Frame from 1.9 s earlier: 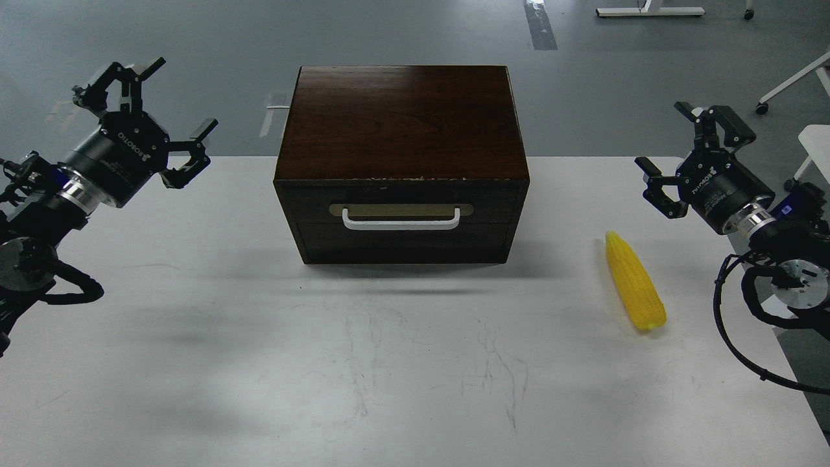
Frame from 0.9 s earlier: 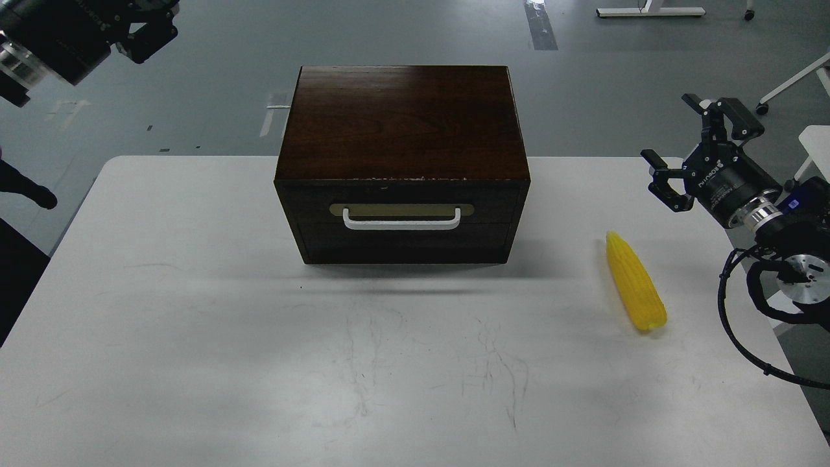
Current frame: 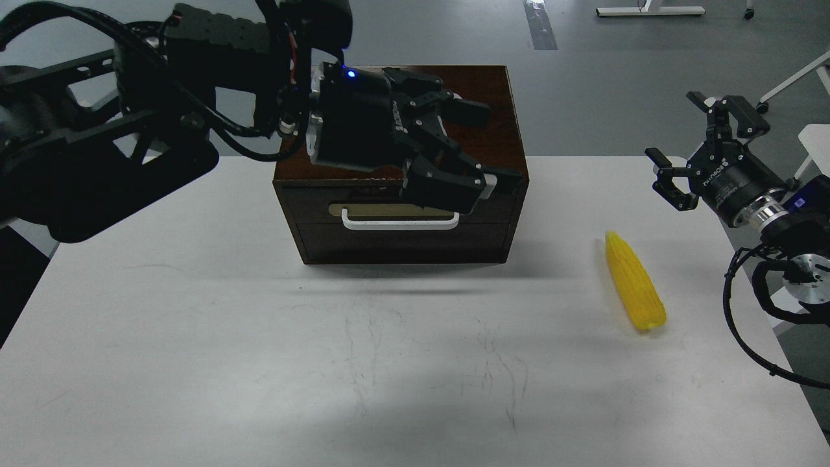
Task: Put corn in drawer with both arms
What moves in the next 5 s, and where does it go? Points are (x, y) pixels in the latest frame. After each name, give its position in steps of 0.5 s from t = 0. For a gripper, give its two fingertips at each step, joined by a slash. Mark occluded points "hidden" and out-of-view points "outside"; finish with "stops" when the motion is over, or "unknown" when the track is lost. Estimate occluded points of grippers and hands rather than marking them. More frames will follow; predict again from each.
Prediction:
dark wooden drawer with white handle: (401, 210) (401, 210) (401, 210) (401, 210) (401, 210) (401, 210) (401, 211) (401, 218) (400, 229) (399, 235) (399, 237)
robot's left gripper: (517, 188)/(491, 128) (439, 265)/(435, 202) (416, 258)/(412, 199) (407, 268)/(404, 210) (401, 272)/(398, 215) (400, 277)/(397, 221) (405, 287)/(404, 231) (414, 309)/(417, 250) (411, 334)/(417, 272) (407, 343)/(415, 280) (391, 330)/(398, 268)
robot's right gripper: (693, 96)/(652, 148) (701, 95)/(660, 147) (708, 93)/(666, 145) (716, 92)/(674, 145) (716, 92)/(674, 145) (716, 93)/(674, 145) (717, 94)/(675, 146) (717, 95)/(674, 147) (718, 95)/(675, 147) (725, 93)/(682, 145) (730, 89)/(685, 141)

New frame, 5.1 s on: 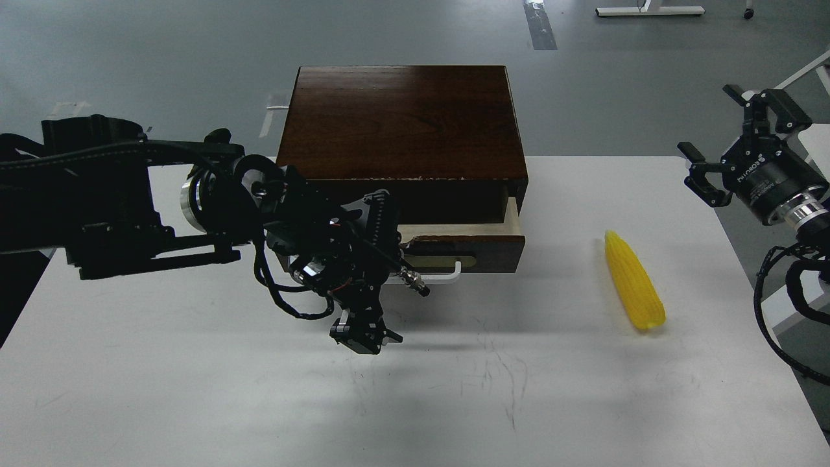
yellow corn cob: (634, 282) (634, 282) (634, 282) (634, 282) (634, 282) (634, 282) (634, 282) (634, 282) (634, 281) (629, 267) (597, 133)
robot's left gripper: (391, 327)/(398, 265) (395, 328)/(405, 263) (470, 273)/(457, 201) outside outside/(210, 36) (172, 20)/(220, 82) (175, 15)/(224, 78) (173, 15)/(222, 78) (172, 14)/(222, 77) (171, 14)/(221, 77) (167, 7)/(218, 70)
robot's right gripper: (730, 89)/(685, 142) (731, 89)/(686, 142) (741, 88)/(695, 141) (729, 96)/(691, 150) (696, 142)/(692, 188) (692, 244)/(726, 262) (652, 269)/(688, 279) (627, 278)/(660, 282) (621, 290)/(644, 291) (627, 279)/(632, 279) (600, 150)/(605, 149)

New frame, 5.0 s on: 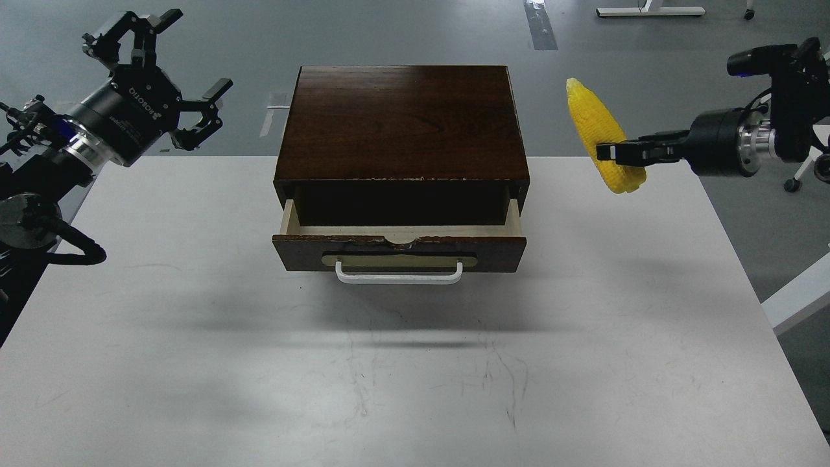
yellow corn cob: (604, 136) (462, 70) (379, 122) (393, 171) (405, 189) (410, 198) (413, 202) (415, 206) (414, 210) (424, 216) (427, 221)
robot's left gripper: (168, 7)/(219, 71) (163, 1)/(215, 65) outside/(213, 62) outside/(203, 60) stops
robot's right gripper: (604, 155)/(609, 154) (465, 91)/(470, 85) (411, 143)/(412, 134) (419, 187)/(419, 177) (429, 205)/(430, 192) (435, 221)/(436, 201) (438, 227)/(439, 200) (437, 230)/(439, 198) (437, 235)/(438, 199) (437, 237)/(438, 198) (423, 222)/(431, 172)

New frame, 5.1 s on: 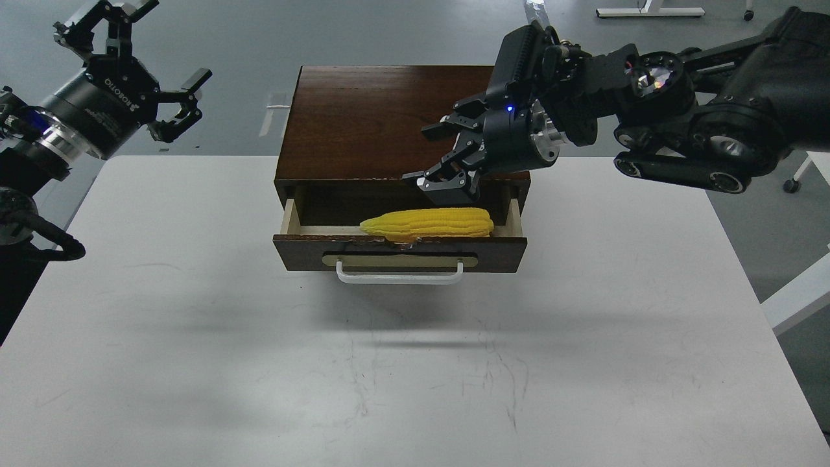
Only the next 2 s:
robot's left gripper: outside/(198, 61) outside/(197, 59) outside/(202, 61) (156, 6)/(210, 69) (163, 19)/(215, 81)
robot's right gripper: (415, 200)/(432, 147) outside/(489, 14) (647, 3)/(625, 62) (677, 61)/(636, 115) (659, 85)/(619, 137)

